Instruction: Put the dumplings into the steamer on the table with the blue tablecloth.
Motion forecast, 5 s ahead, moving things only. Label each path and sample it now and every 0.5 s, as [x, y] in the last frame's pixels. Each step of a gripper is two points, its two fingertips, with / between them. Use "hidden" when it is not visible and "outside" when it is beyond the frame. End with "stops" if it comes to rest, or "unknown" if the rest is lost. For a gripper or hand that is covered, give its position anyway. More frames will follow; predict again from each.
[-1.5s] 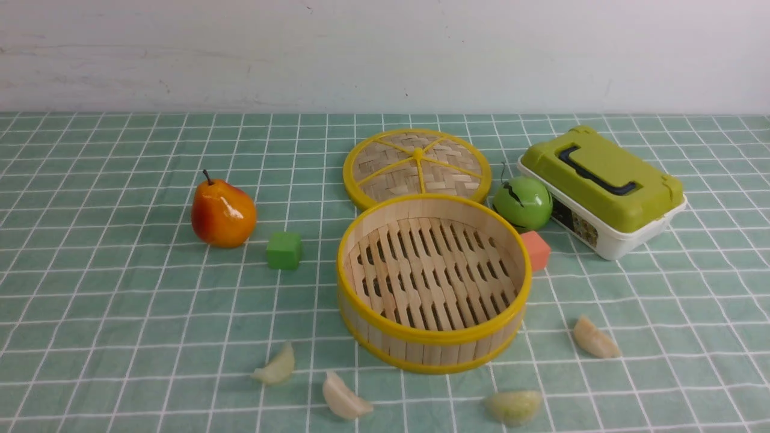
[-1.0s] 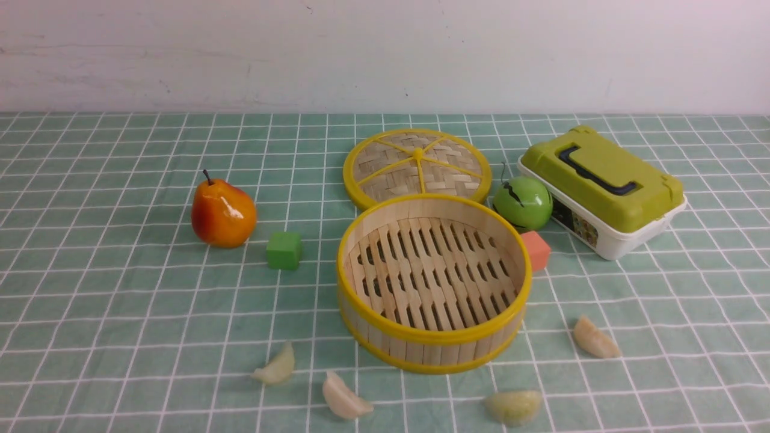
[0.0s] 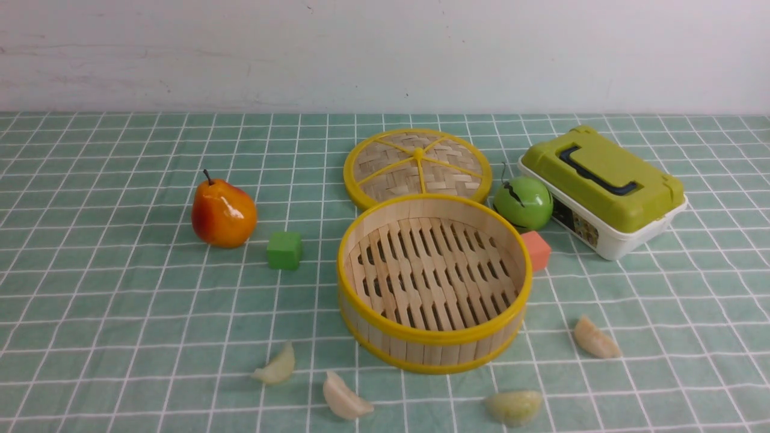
pale green dumpling: [276, 367] [276, 367] [276, 367] [276, 367] [276, 367] [301, 335] [363, 256] [427, 244] [453, 257] stops
robot's left gripper: outside outside [53, 430]/[60, 416] [60, 399]/[60, 399] [219, 349]/[253, 360] [250, 361]/[296, 376] [297, 278]/[322, 283] [450, 237]/[473, 239] [428, 238]/[480, 243] [355, 176]/[419, 186] [263, 385]/[326, 380]
robot's right gripper: outside outside outside [707, 373]/[708, 373] [666, 414]/[667, 413] [662, 407]/[664, 405] [661, 412]/[663, 409] outside/[733, 432] outside outside [766, 428]/outside

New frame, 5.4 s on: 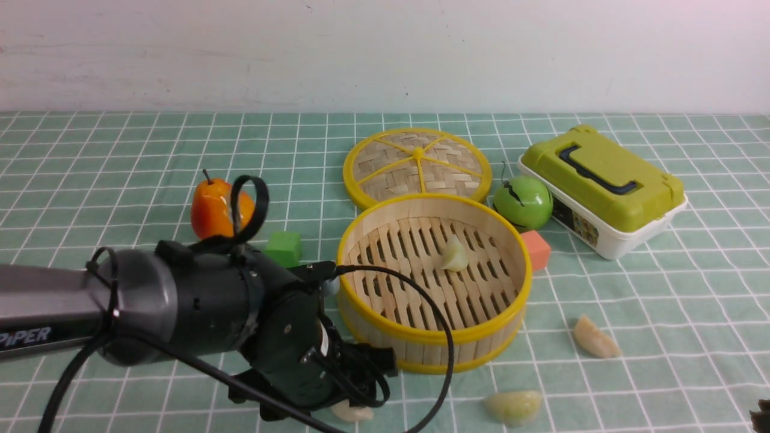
white dumpling: [346, 401] [338, 368] [383, 267] [394, 258] [395, 261] hidden [395, 261] stops
yellow-green dumpling: [514, 407] [514, 407] [514, 407] [514, 407] [514, 407] [514, 407] [514, 407] [514, 407] [501, 380] [451, 268] [425, 296]
robot's left gripper: [311, 404]/[364, 396] [325, 371]/[351, 370] [385, 237]/[408, 239] [376, 266]/[410, 269] [399, 178]/[447, 195] [376, 272]/[409, 290] outside outside outside outside outside
robot's right gripper: [765, 427]/outside [767, 432]/outside [765, 429]/outside outside [714, 392]/[728, 386] [653, 395]/[678, 371] [524, 395]/[528, 350] [516, 429]/[514, 393] [511, 414]/[510, 388] [430, 263]/[447, 248] [406, 301]/[431, 287]

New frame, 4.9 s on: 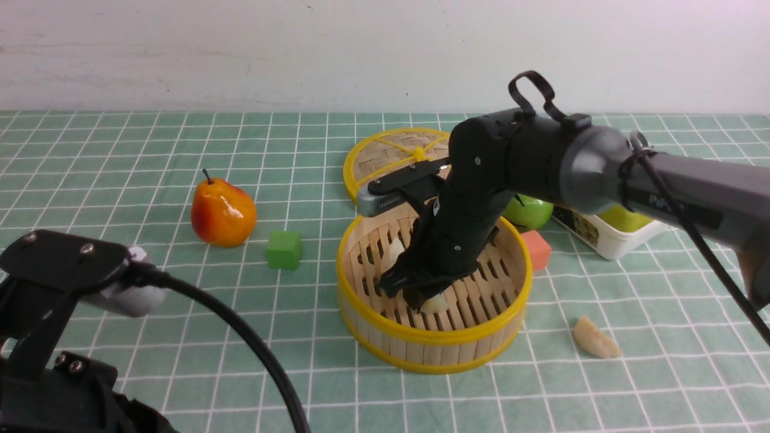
beige dumpling: [594, 339] [594, 339] [594, 339] [580, 300] [540, 280] [490, 289] [460, 295] stops
robot's left gripper: outside outside outside outside [192, 431]/outside [180, 405]/[193, 411] outside outside stops
robot's right gripper: [410, 300]/[429, 289] [469, 255]/[510, 224] [570, 330]/[606, 310] [586, 337]/[600, 329] [449, 261]/[463, 252] [441, 288]/[477, 269] [525, 221]/[529, 220] [667, 281]/[667, 281] [735, 282]/[736, 282] [744, 293]/[747, 291] outside

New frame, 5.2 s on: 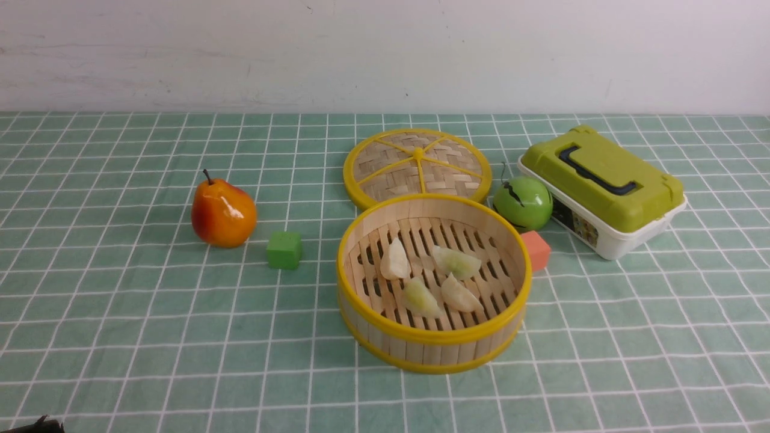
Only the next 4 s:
robot's left gripper: outside outside outside outside [67, 425]/outside outside outside stops

